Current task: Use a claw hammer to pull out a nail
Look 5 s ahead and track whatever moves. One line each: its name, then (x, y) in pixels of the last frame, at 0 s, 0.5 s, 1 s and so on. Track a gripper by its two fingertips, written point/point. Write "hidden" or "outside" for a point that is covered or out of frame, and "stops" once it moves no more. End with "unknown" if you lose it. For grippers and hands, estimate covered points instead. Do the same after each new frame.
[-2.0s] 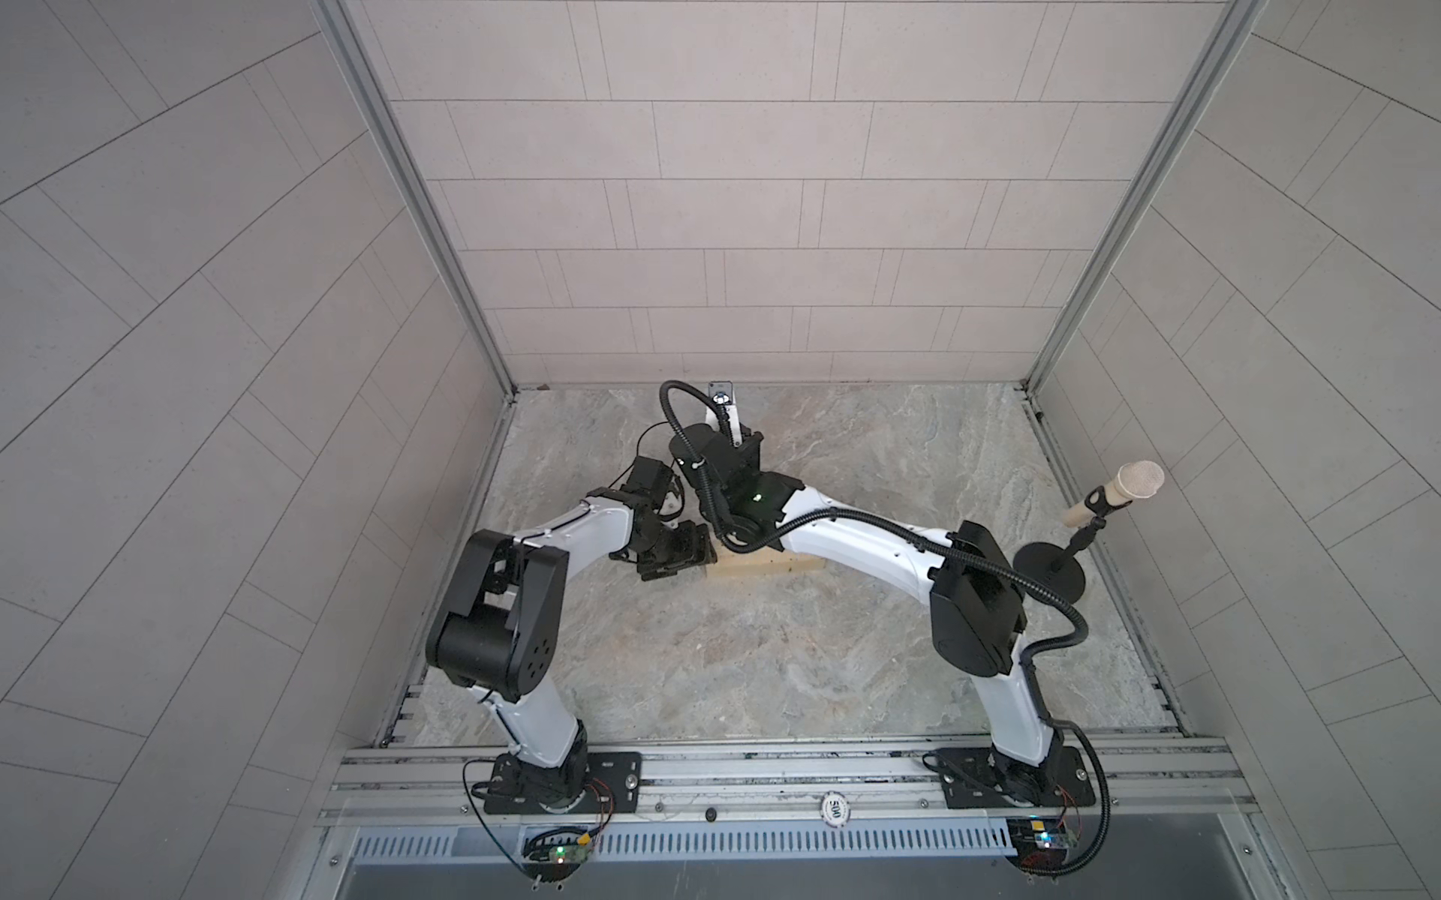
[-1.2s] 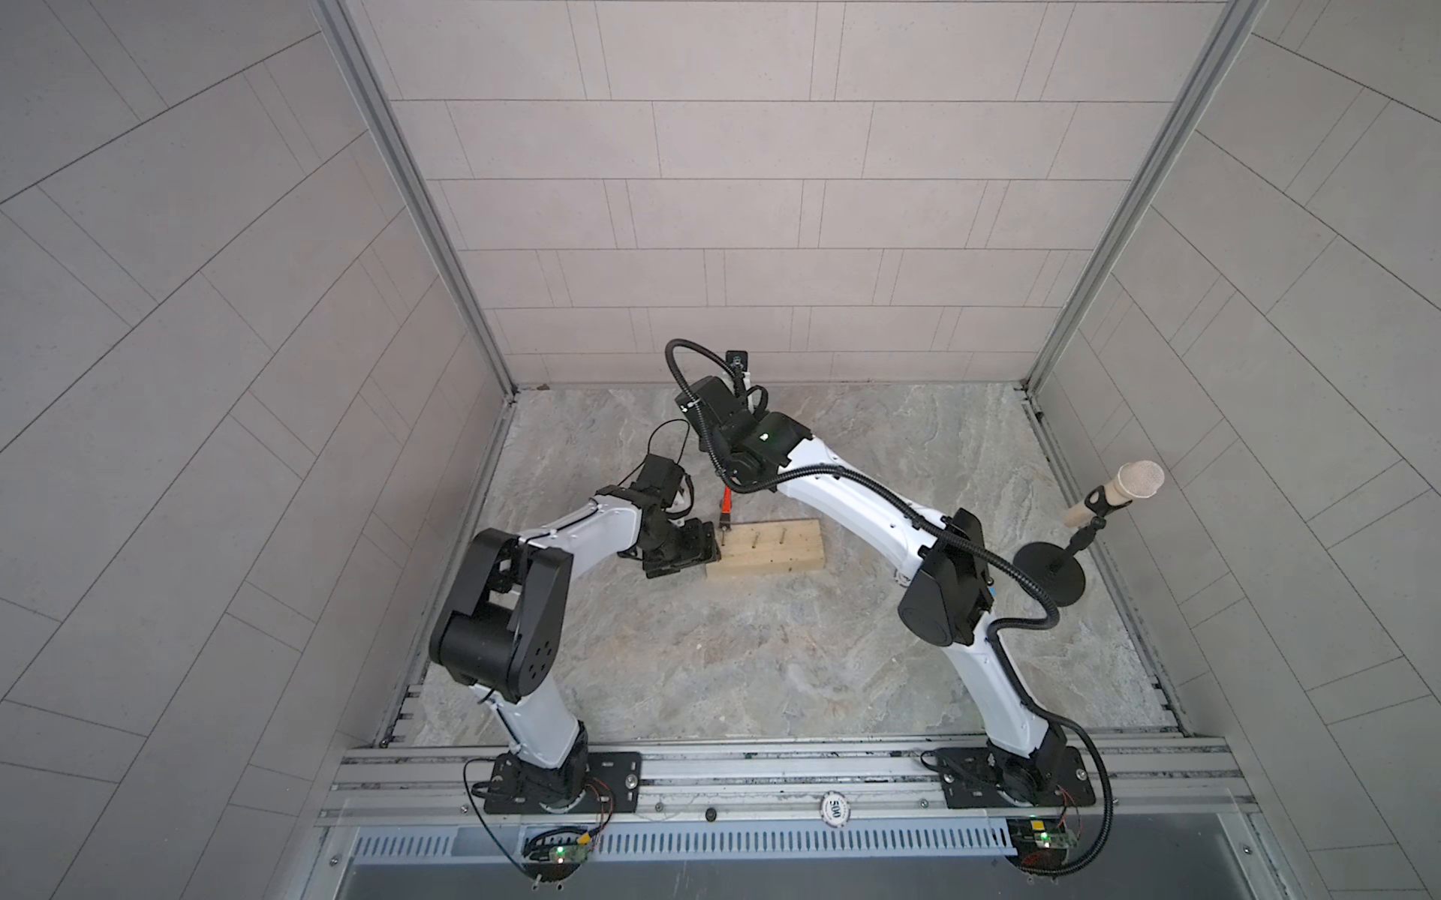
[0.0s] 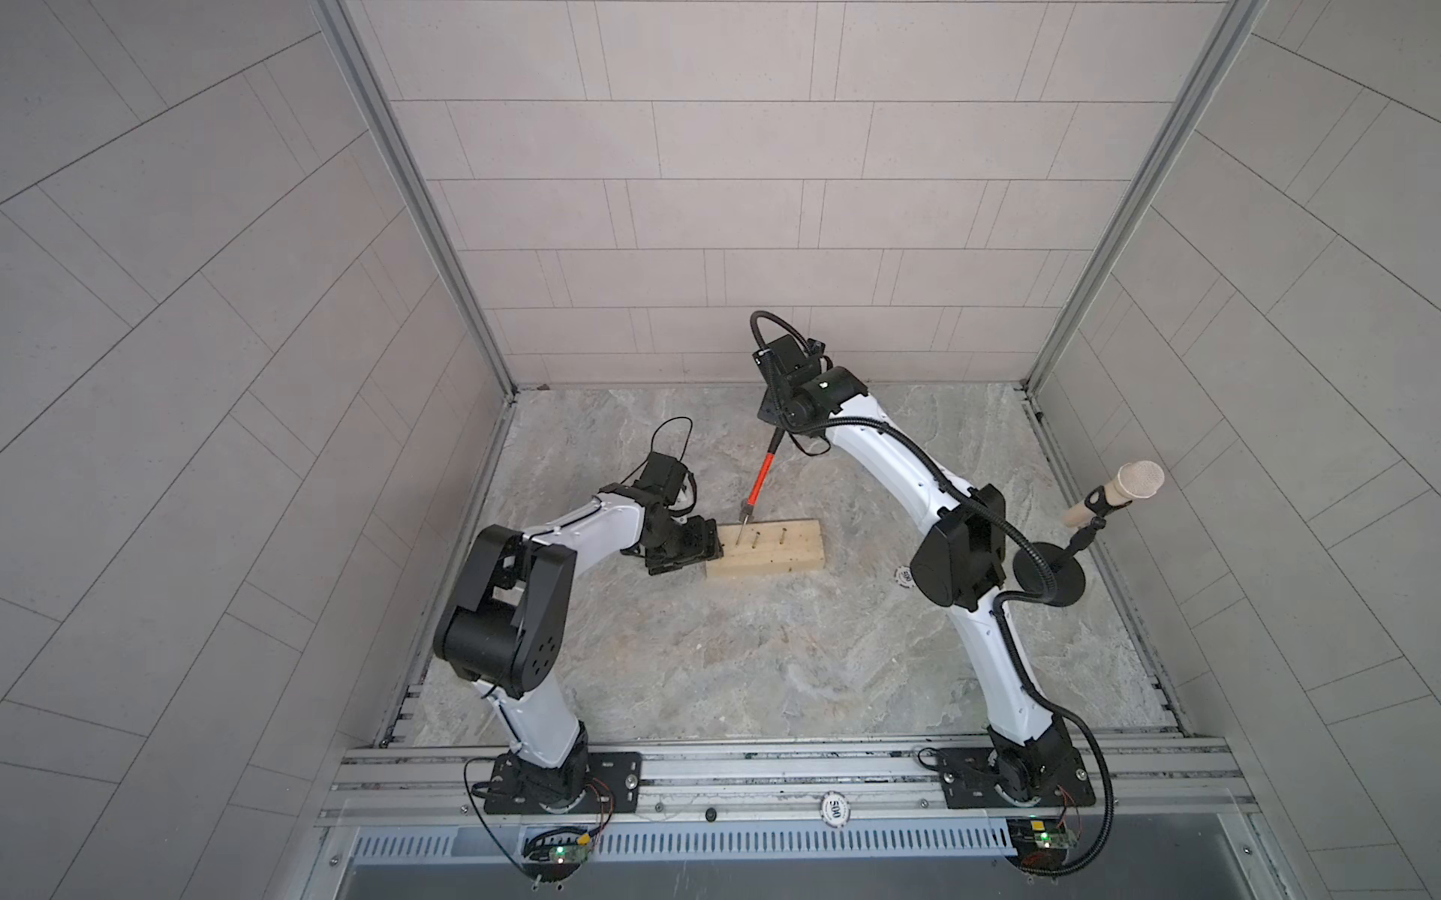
left gripper: (716, 526)/(720, 556) (716, 526)/(720, 556) (719, 515)/(723, 544) (745, 502)/(754, 526) (743, 511)/(754, 533) (741, 522)/(748, 535) (741, 529)/(743, 535) (741, 530)/(743, 537) (737, 524)/(737, 531) (709, 535)/(709, 542) (676, 598)/(676, 605)
right gripper: (772, 425)/(790, 432) (770, 421)/(788, 427) (770, 408)/(788, 414) (757, 414)/(775, 418) (752, 416)/(770, 421) (748, 418)/(765, 423) (748, 418)/(765, 423) (743, 425)/(761, 429) (740, 431)/(758, 435) (748, 427)/(765, 430) (768, 421)/(786, 423)

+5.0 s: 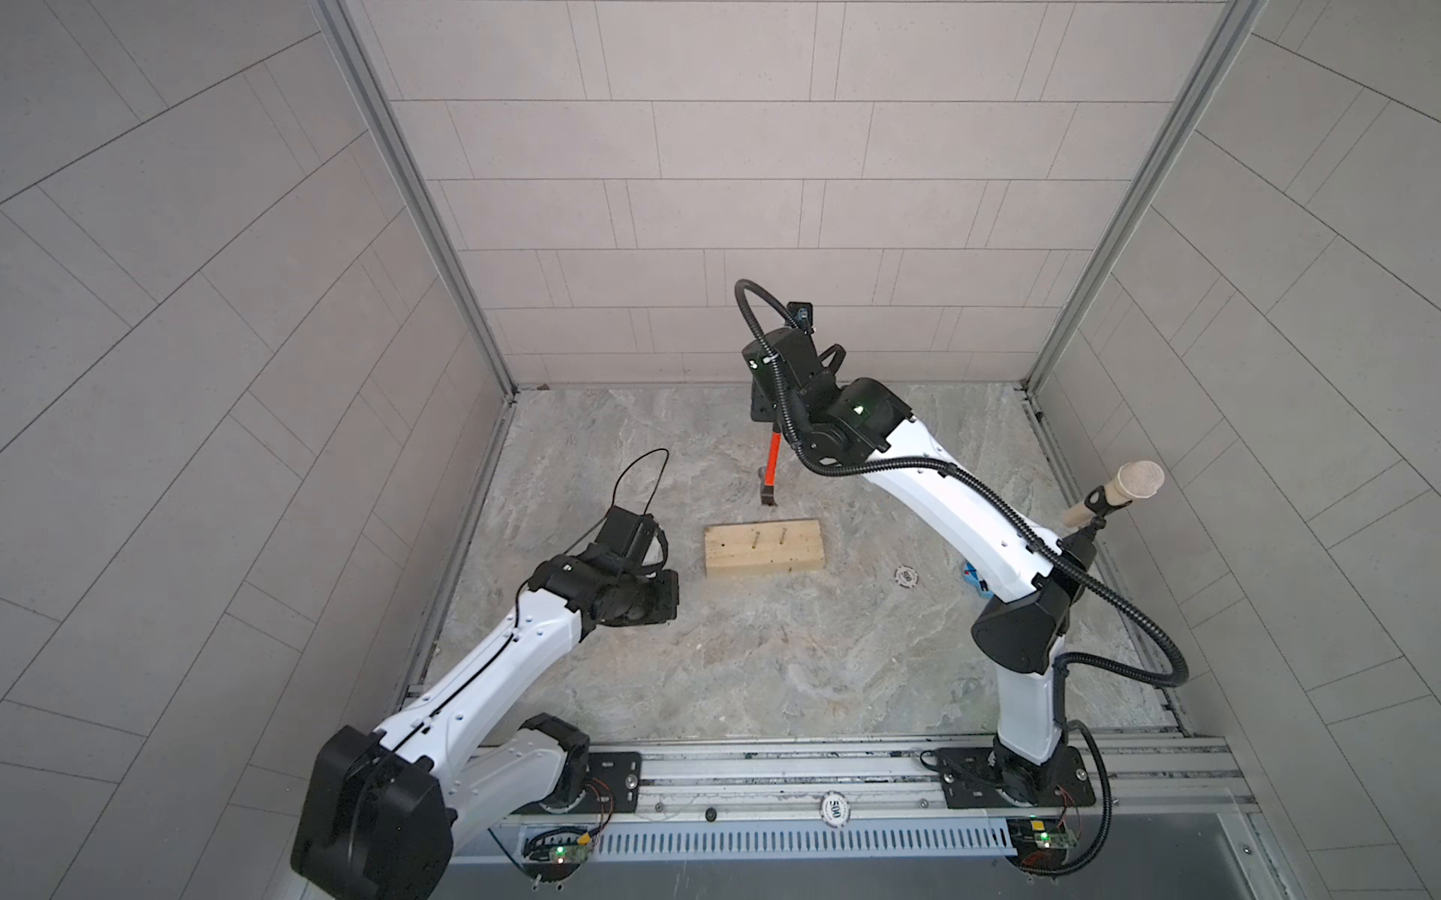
red-handled claw hammer: (775, 452) (777, 448) (784, 444) (789, 442) (790, 445) (790, 445) (789, 447) (786, 448) (789, 458) (797, 489) (800, 491)
left gripper: (676, 598)/(676, 605) (682, 639)/(682, 646) (688, 640)/(688, 647) (693, 637)/(693, 644) (692, 643)/(692, 650) (691, 646)/(693, 652) (688, 644)/(694, 656) (692, 627)/(695, 650) (710, 560)/(712, 589) (707, 511)/(723, 540) (714, 514)/(729, 541)
right gripper: (768, 421)/(786, 423) (770, 418)/(788, 421) (777, 414)/(795, 417) (782, 412)/(800, 415) (785, 413)/(803, 416) (786, 414)/(804, 416) (782, 416)/(800, 418) (781, 416)/(799, 418) (784, 427)/(802, 429) (791, 457)/(809, 459) (795, 462)/(813, 464)

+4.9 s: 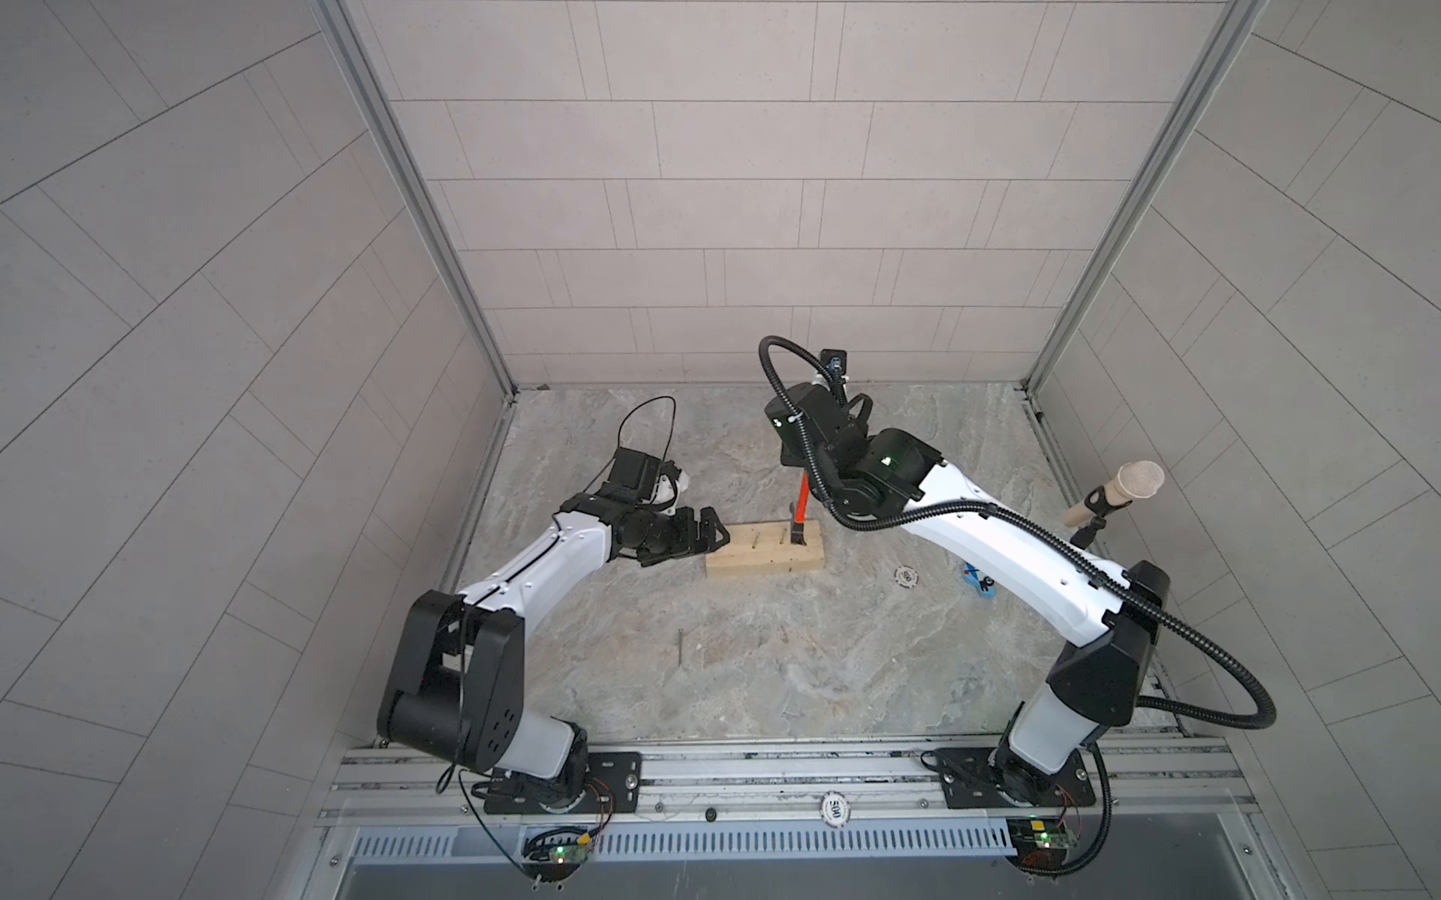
red-handled claw hammer: (804, 493) (777, 479) (763, 468) (768, 466) (763, 473) (762, 492) hidden hidden hidden hidden hidden
right gripper: (799, 463)/(817, 466) (770, 452)/(788, 454) (757, 441)/(775, 443) (758, 439)/(776, 442) (753, 448)/(771, 450) (753, 469)/(771, 471) (752, 477)/(770, 479) (750, 491)/(768, 493) (752, 501)/(770, 503) (748, 508)/(765, 511) (755, 498)/(773, 500)

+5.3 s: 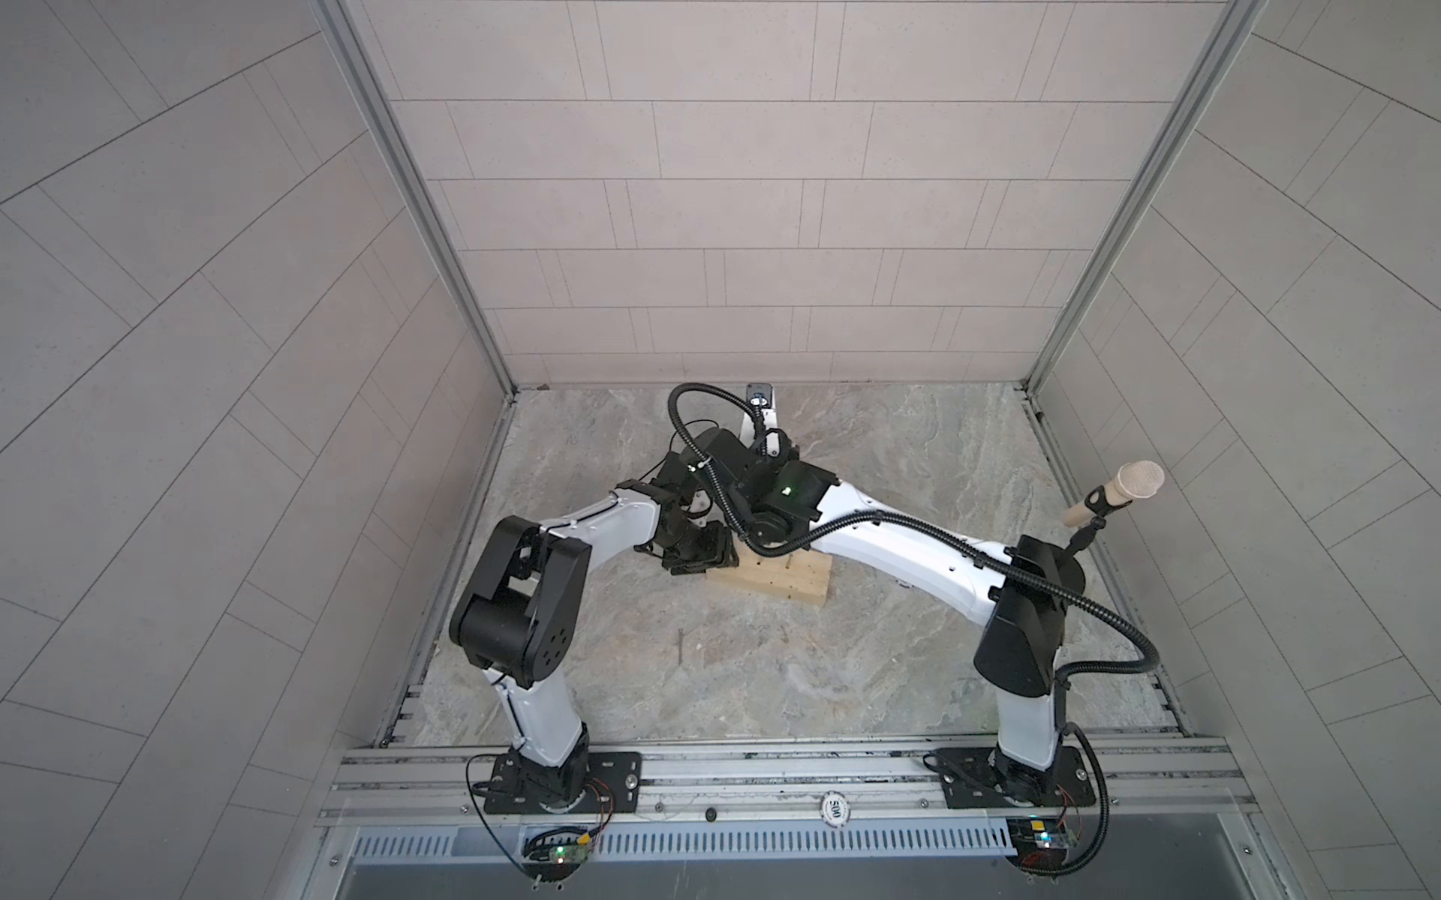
red-handled claw hammer: hidden hidden (775, 495) (777, 492) (779, 488) (778, 486) (775, 481) (761, 465) (748, 454) stops
steel nail: hidden (764, 549) (765, 547) (768, 547) (770, 547) (769, 544) (766, 540) (750, 530) (734, 524) stops
left gripper: (727, 533)/(736, 562) (727, 533)/(736, 562) (727, 533)/(736, 562) (733, 522)/(745, 552) (739, 511)/(754, 540) (740, 510)/(736, 545) (745, 512)/(723, 552) (759, 523)/(729, 559) (758, 524)/(731, 555) (750, 524)/(740, 536) (750, 520)/(745, 526)
right gripper: (759, 493)/(777, 495) (765, 479)/(783, 481) (770, 466)/(788, 468) (772, 461)/(790, 464) (775, 457)/(793, 459) (772, 454)/(790, 457) (769, 449)/(787, 452) (757, 433)/(775, 436) (745, 421)/(763, 425) stops

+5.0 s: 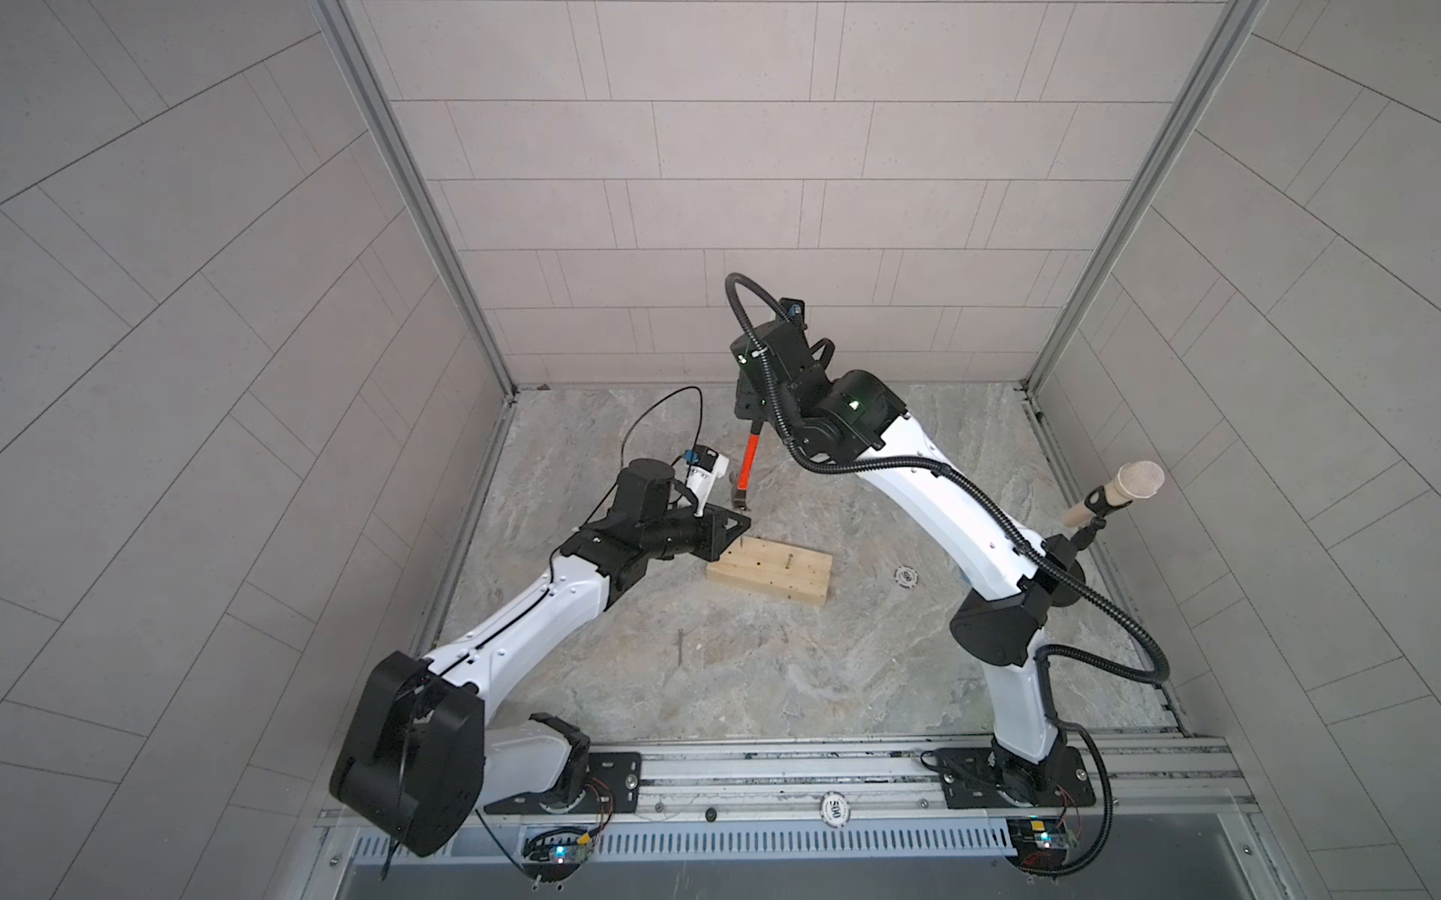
red-handled claw hammer: (752, 450) (752, 450) (757, 453) (759, 454) (767, 461) (779, 470) (790, 475) (806, 488) (788, 441) (795, 450) (804, 446)
steel nail: (739, 520) (739, 520) (739, 508) hidden hidden hidden (698, 634) (696, 646) (694, 646) hidden hidden
left gripper: (750, 520)/(745, 526) (750, 520)/(745, 526) (738, 504)/(734, 510) (720, 519)/(717, 526) (697, 549)/(695, 556) (693, 579)/(691, 586) (700, 610)/(698, 619) (698, 623)/(696, 632) (696, 625)/(694, 634) (700, 637)/(698, 646) (700, 645)/(697, 651)
right gripper: (750, 416)/(768, 421) (750, 416)/(768, 421) (752, 419)/(770, 422) (755, 421)/(773, 423) (762, 427)/(780, 429) (773, 436)/(791, 438) (786, 439)/(804, 441) (802, 454)/(819, 457) (786, 409)/(804, 412) (790, 414)/(808, 416) (800, 410)/(818, 412)

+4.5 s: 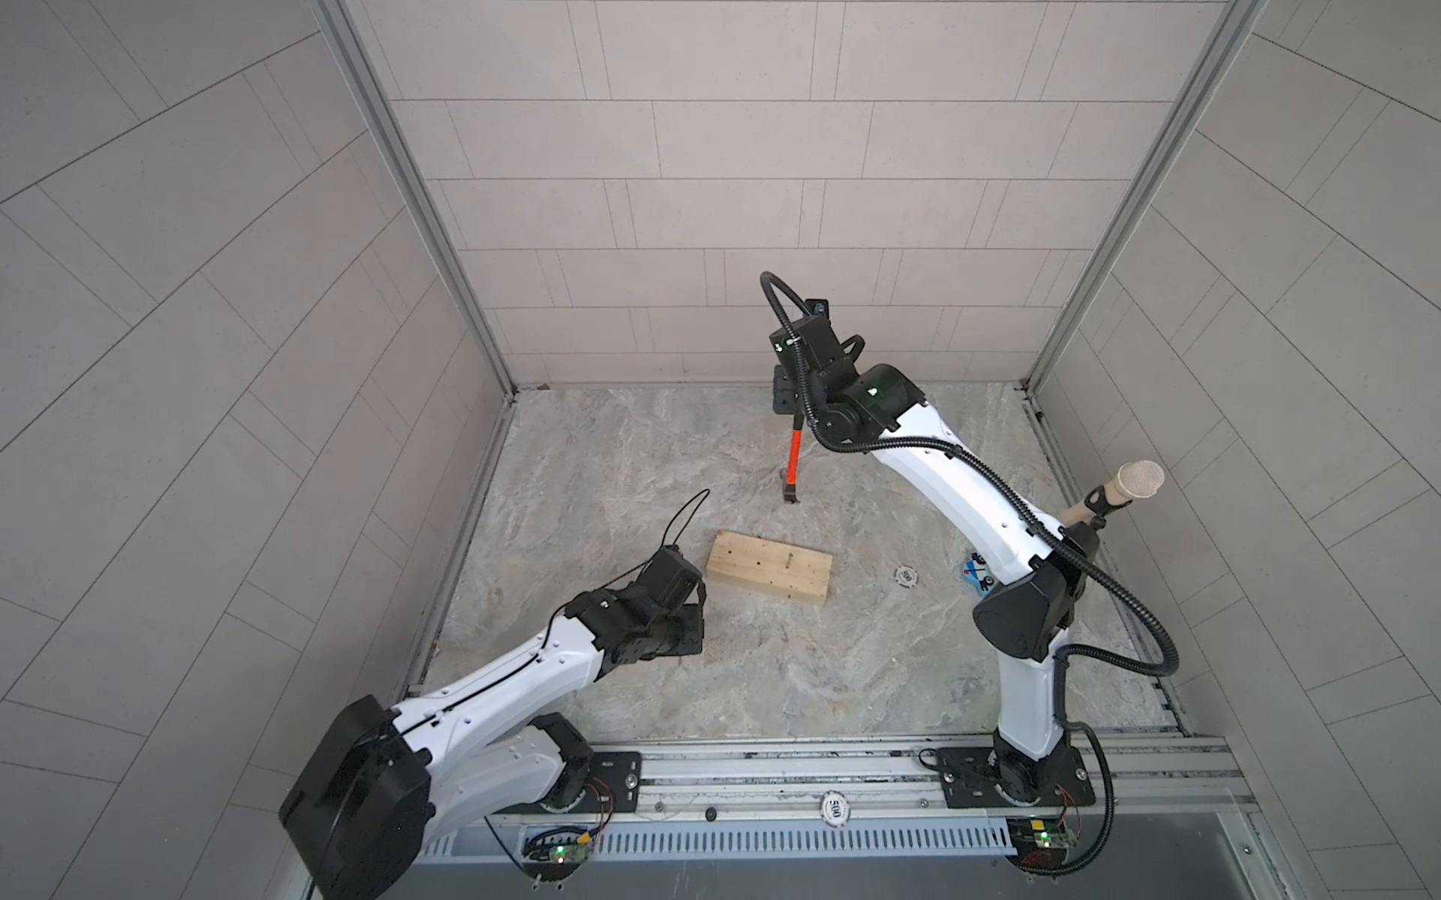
red-handled claw hammer: (795, 450) (804, 446) (811, 444) (813, 447) (813, 452) (816, 458) (819, 463) (825, 469) (831, 485) (849, 505) (860, 517)
left gripper: (700, 637)/(698, 646) (700, 645)/(697, 651) (701, 649)/(696, 654) (705, 648)/(693, 652) (710, 648)/(686, 652) (713, 646)/(686, 652) (723, 623)/(698, 641) (749, 565)/(734, 606) (735, 517)/(728, 562) (726, 517)/(726, 555) (736, 536)/(737, 572)
right gripper: (790, 414)/(808, 416) (800, 410)/(818, 412) (807, 408)/(825, 410) (808, 411)/(826, 413) (809, 415)/(827, 417) (811, 420)/(829, 422) (813, 425)/(831, 427) (822, 431)/(840, 435) (828, 449)/(846, 454) (848, 471)/(866, 476) (860, 483)/(878, 488)

